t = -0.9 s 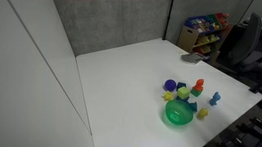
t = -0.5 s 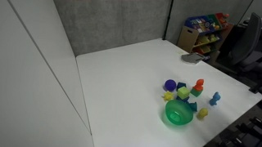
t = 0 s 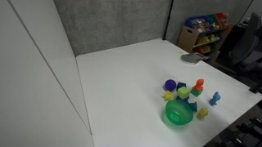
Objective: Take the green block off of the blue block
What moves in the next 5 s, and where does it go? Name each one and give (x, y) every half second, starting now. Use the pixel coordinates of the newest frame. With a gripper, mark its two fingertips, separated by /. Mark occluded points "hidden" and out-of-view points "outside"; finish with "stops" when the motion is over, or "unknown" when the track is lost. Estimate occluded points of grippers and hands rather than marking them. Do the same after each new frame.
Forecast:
light green block: (183, 93) (183, 93) (183, 93) (183, 93) (183, 93) (183, 93) (183, 93) (183, 92) (185, 86) (189, 73) (192, 65)
gripper: outside/(256, 37) (241, 45)/(226, 46) (227, 59)/(212, 62) (216, 70)/(203, 75) (203, 77)/(190, 81) (194, 84)/(182, 87) (189, 87)/(178, 90) (185, 89)/(176, 93) (186, 84)/(179, 86) (191, 69)/(183, 71) (195, 62)/(186, 61)

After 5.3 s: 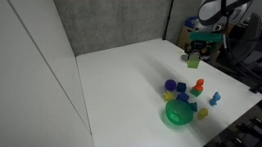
light green block: (193, 63) (195, 61) (196, 63) (197, 68) (198, 75) (197, 81) stops
gripper: (198, 61)/(189, 60) (200, 60)/(192, 58) (203, 62)/(196, 59) (204, 66)/(197, 62) (203, 75)/(197, 72) (204, 79)/(196, 76) (202, 68)/(189, 64) (204, 60)/(189, 60) (222, 50)/(206, 53) (250, 36)/(235, 41) outside/(260, 23)

